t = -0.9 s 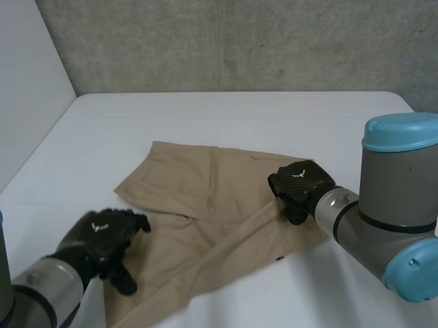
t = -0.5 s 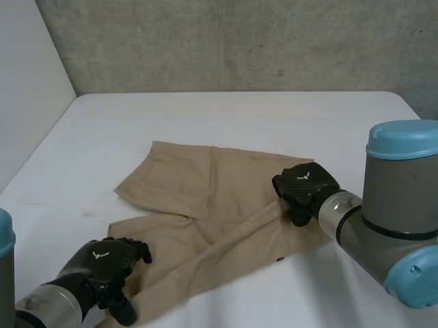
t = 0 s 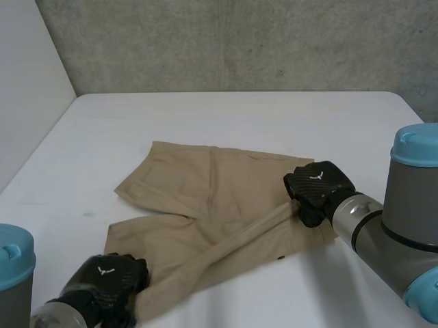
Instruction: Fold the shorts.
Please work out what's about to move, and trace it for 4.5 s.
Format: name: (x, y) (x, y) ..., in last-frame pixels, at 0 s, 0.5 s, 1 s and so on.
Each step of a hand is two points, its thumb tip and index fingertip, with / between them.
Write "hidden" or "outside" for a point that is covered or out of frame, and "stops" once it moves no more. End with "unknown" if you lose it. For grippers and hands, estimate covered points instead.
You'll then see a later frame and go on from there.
khaki shorts: (211, 222) (212, 218) (218, 213) (227, 241) (235, 225) (240, 216) (243, 215) (273, 218) (267, 225) (250, 230)
left robot hand in black glove: (130, 323)/(146, 284) (115, 301)/(130, 269) (75, 238)/(85, 221) (111, 219)/(123, 202) (140, 169)/(155, 127) (153, 173)/(169, 111) (148, 230)/(160, 159) (145, 237)/(159, 166) (145, 239)/(159, 168) (198, 225)/(212, 152)
right robot hand in black glove: (305, 217)/(292, 196) (314, 218)/(300, 199) (347, 226)/(332, 210) (340, 219)/(325, 200) (337, 176)/(322, 133) (333, 199)/(315, 141) (332, 261)/(319, 223) (373, 217)/(361, 195) (275, 207)/(264, 204) (250, 215)/(234, 182)

